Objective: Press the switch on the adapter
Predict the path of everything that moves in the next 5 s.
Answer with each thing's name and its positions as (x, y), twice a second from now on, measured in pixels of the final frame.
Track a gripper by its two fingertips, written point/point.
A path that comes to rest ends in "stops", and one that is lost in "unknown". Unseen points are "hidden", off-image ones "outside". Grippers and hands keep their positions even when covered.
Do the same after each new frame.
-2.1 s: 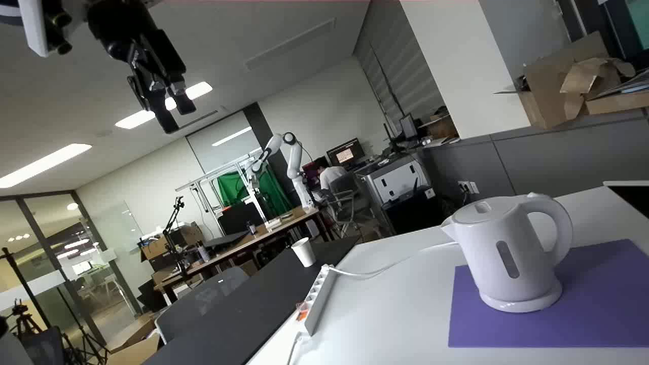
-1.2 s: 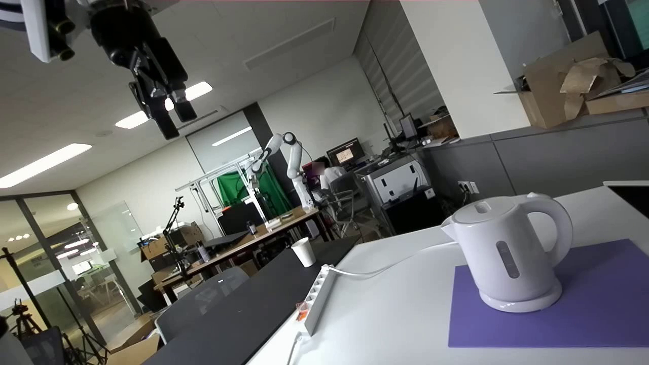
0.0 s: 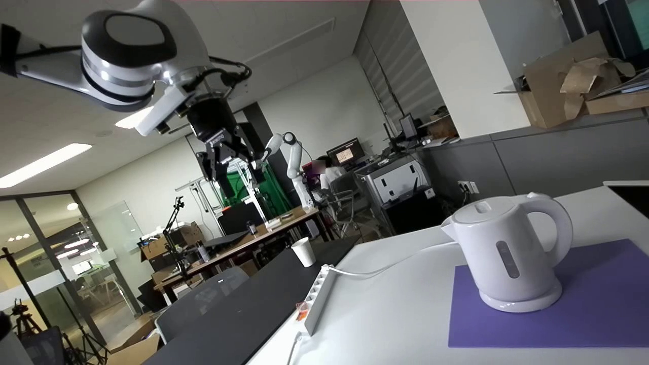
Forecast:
gripper: (261, 181)/(232, 195) (261, 217)/(245, 224) (266, 230)/(266, 230) (268, 235)/(268, 235) (268, 235)/(268, 235) (264, 250)/(264, 250) (262, 279)/(262, 279) (269, 289)/(268, 289) stops

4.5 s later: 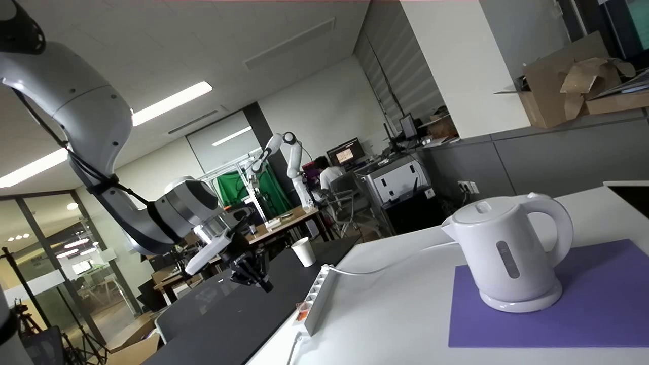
gripper: (270, 288)/(270, 288) (273, 291)/(272, 291) (285, 293)/(285, 293) (288, 297)/(288, 297) (292, 302)/(292, 302) (295, 307)/(295, 307) (298, 312)/(298, 312) (302, 313)/(301, 313) stops

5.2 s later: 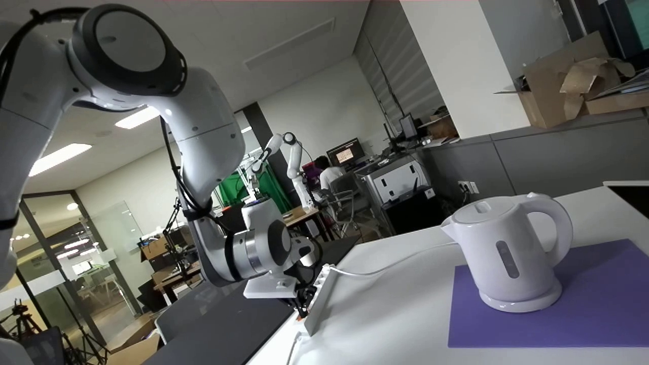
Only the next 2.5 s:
gripper: (306, 315)/(305, 315) (307, 310)/(307, 310) (298, 284)/(297, 284) (302, 282)/(302, 282) (308, 283)/(308, 284) (313, 283)/(305, 286)

